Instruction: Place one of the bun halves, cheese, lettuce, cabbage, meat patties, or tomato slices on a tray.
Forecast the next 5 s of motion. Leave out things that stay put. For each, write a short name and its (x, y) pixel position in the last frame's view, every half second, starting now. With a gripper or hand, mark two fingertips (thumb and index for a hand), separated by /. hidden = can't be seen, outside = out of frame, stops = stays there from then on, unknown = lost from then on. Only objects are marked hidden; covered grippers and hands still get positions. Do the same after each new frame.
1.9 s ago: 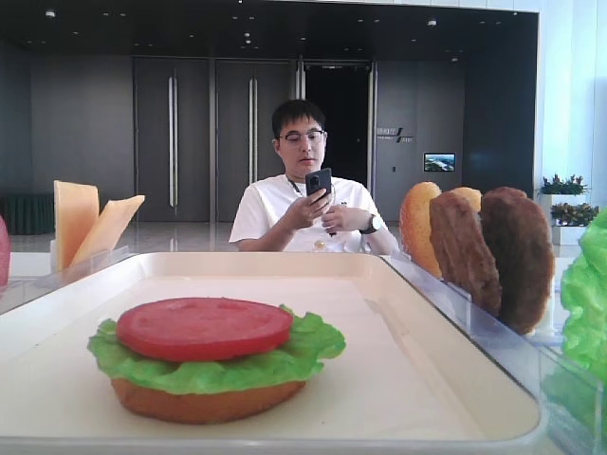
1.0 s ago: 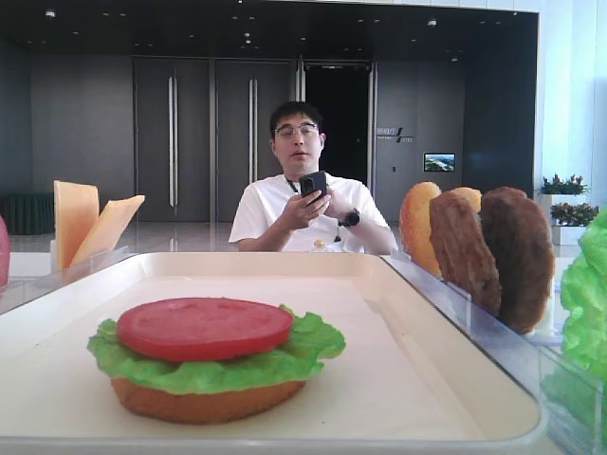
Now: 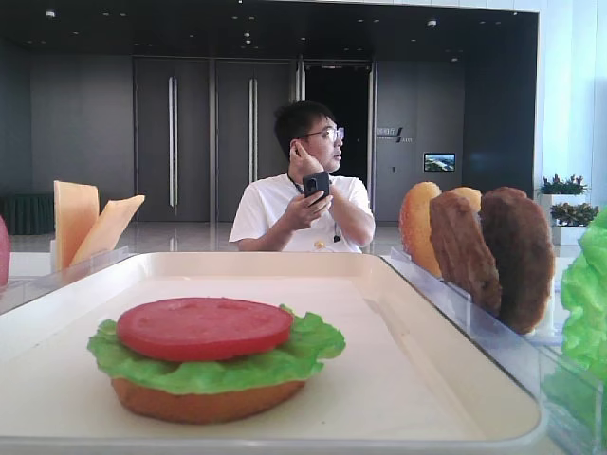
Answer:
dark smartphone: (316, 189) (315, 188) (317, 191) (319, 192) (323, 193) (324, 194) (325, 194) (326, 195) (331, 188) (342, 191) (343, 192)
hand on the left: (306, 195)/(322, 192) (306, 195)/(322, 192) (308, 197)/(324, 195) (310, 198)/(326, 196) (311, 199)/(328, 197) (312, 199)/(329, 197) (314, 200)/(331, 199) (315, 200)/(332, 200) (320, 195)/(337, 192) (331, 196)/(346, 196) (332, 196)/(347, 197)
hand on the right: (298, 144)/(293, 143) (301, 148)/(296, 147) (303, 150)/(297, 151) (303, 151)/(297, 153) (303, 150)/(297, 154) (304, 153)/(297, 156) (305, 155)/(298, 157) (305, 156)/(300, 159) (343, 175)/(341, 174) (359, 181)/(360, 177) (359, 183)/(360, 178)
robot's right gripper: outside outside outside outside outside outside outside outside (504, 114)/(596, 118) (395, 122)/(481, 128) (372, 131)/(460, 137)

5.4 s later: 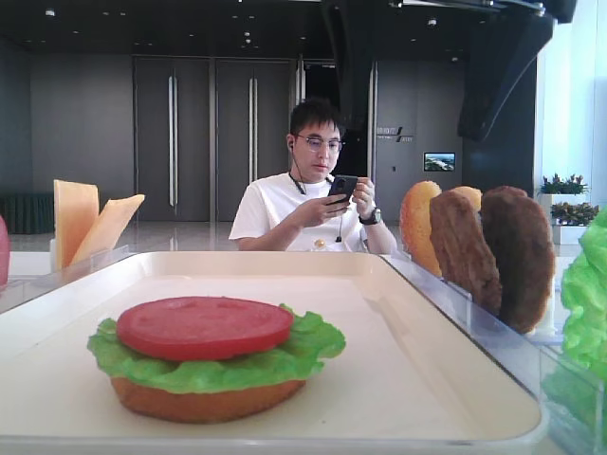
hand on the right: (357, 184)/(358, 178) (356, 185)/(358, 179) (356, 185)/(358, 180) (356, 185)/(358, 180) (356, 186)/(358, 181) (356, 186)/(358, 181) (356, 186)/(358, 181) (356, 186)/(358, 181) (356, 186)/(358, 181) (356, 183)/(353, 183) (357, 179)/(345, 187)
robot's right gripper: (364, 136)/(451, 143) (371, 140)/(456, 145) (371, 158)/(457, 161) (365, 177)/(450, 179) (366, 194)/(448, 193) (374, 213)/(454, 207) (387, 225)/(463, 214) (400, 224)/(469, 213) (403, 227)/(472, 215) (410, 226)/(469, 215) (430, 222)/(459, 216)

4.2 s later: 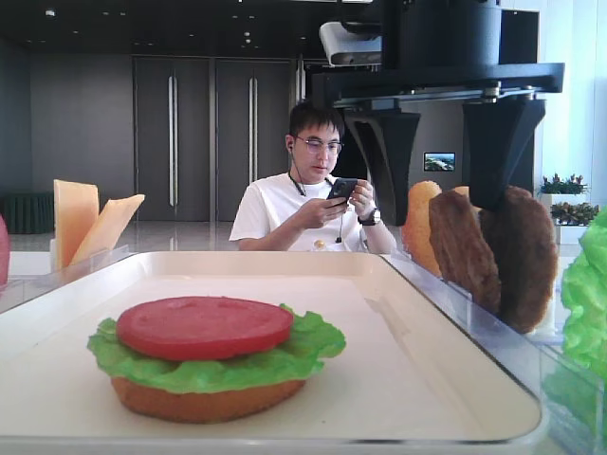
brown meat patty: (465, 258) (466, 259) (467, 259) (469, 259) (471, 253) (456, 209) (428, 143) (419, 134) (416, 102) (418, 94) (417, 107)
dark smartphone: (340, 193) (343, 193) (346, 193) (352, 191) stops
hand on the left: (330, 197)/(345, 199) (331, 196)/(344, 199) (332, 194)/(343, 199) (324, 186)/(334, 195) (300, 162)/(306, 162) (288, 150)/(292, 145) (290, 152)/(295, 147) (291, 152)/(297, 149) (290, 152)/(296, 151) (312, 176)/(318, 174) (321, 188)/(330, 192)
hand on the right: (356, 186)/(358, 181) (356, 181)/(349, 185) (357, 177)/(341, 189) (364, 174)/(342, 187) (368, 174)/(346, 186) (370, 174)/(347, 186) (369, 174)/(346, 187) (368, 174)/(345, 187) (368, 173)/(345, 186) (366, 170)/(341, 184) (363, 168)/(338, 182)
robot's right gripper: (404, 227)/(471, 215) (423, 223)/(466, 214) (433, 221)/(460, 216) (440, 221)/(462, 217) (447, 221)/(468, 216) (422, 164)/(443, 161) (405, 94)/(427, 93) (395, 91)/(417, 91) (393, 46)/(416, 49) (392, 46)/(415, 49) (402, 49)/(424, 55)

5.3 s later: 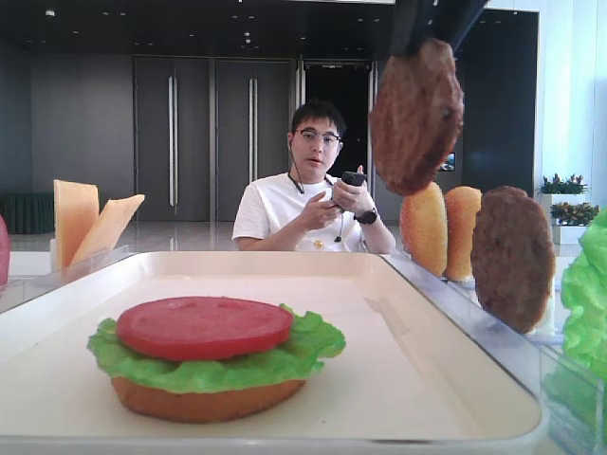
brown meat patty: (416, 117) (351, 72) (307, 29) (320, 2) (317, 42) (225, 67) (194, 118) (160, 157) (133, 167) (138, 176) (143, 186)
dark smartphone: (350, 189) (346, 191) (343, 192) (343, 193) (343, 195) (340, 196) (329, 187) (321, 181) (322, 184) stops
hand on the left: (324, 193)/(336, 202) (327, 196)/(337, 202) (329, 197)/(339, 203) (330, 198)/(339, 204) (331, 202)/(340, 208) (330, 203)/(340, 207) (318, 195)/(331, 196) (310, 190)/(325, 189) (311, 192)/(325, 191) stops
hand on the right: (360, 167)/(337, 181) (356, 168)/(333, 185) (352, 170)/(330, 189) (355, 172)/(330, 189) (361, 174)/(335, 190) (360, 185)/(342, 197) outside outside (332, 235)/(316, 242) (332, 226)/(318, 233) (332, 218)/(320, 223)
robot's right gripper: (399, 61)/(422, 70) (387, 24)/(407, 42) outside outside outside (261, 4)/(280, 39) (226, 76)/(246, 108) (197, 106)/(217, 139) (178, 100)/(198, 133) (156, 90)/(176, 125) (180, 118)/(201, 148)

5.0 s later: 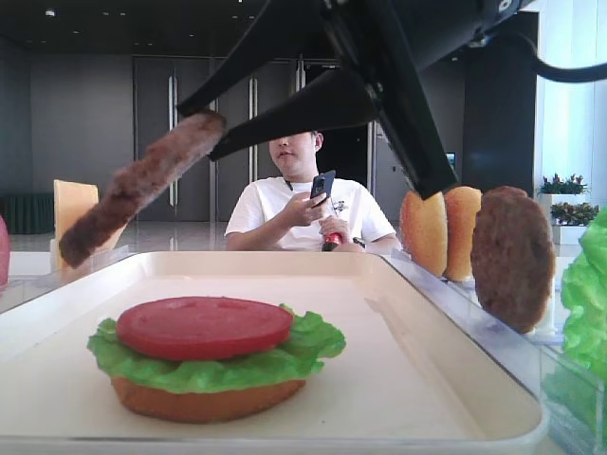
brown meat patty: (143, 187) (171, 207) (164, 240) (174, 248) (180, 253) (184, 258) (189, 265) (196, 275) (206, 301) (209, 309) (209, 309)
dark smartphone: (322, 188) (319, 185) (319, 187) (317, 185) (314, 186) (311, 187) stops
hand on the left: (311, 193)/(325, 195) (308, 192)/(323, 193) (309, 192)/(323, 194) (306, 192)/(321, 193) (304, 192)/(318, 193) (300, 191)/(315, 193) stops
hand on the right: (332, 217)/(321, 223) (359, 215)/(357, 222) outside outside outside outside outside outside outside outside outside
robot's right gripper: (184, 121)/(204, 152) (205, 141)/(226, 170) (204, 169)/(224, 197) (217, 181)/(236, 209) (218, 185)/(237, 213) (222, 192)/(241, 219) (230, 203)/(249, 229) (234, 206)/(268, 247) (222, 193)/(292, 273) (256, 100)/(330, 185) (384, 56)/(458, 106)

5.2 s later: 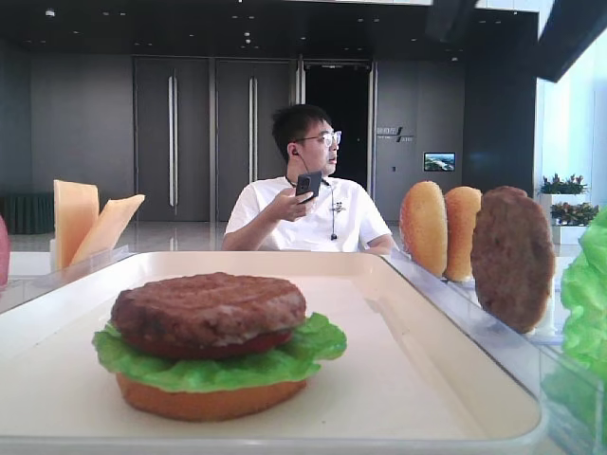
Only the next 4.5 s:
robot's right gripper: (445, 53)/(518, 82) (547, 31)/outside outside outside outside outside outside outside outside outside

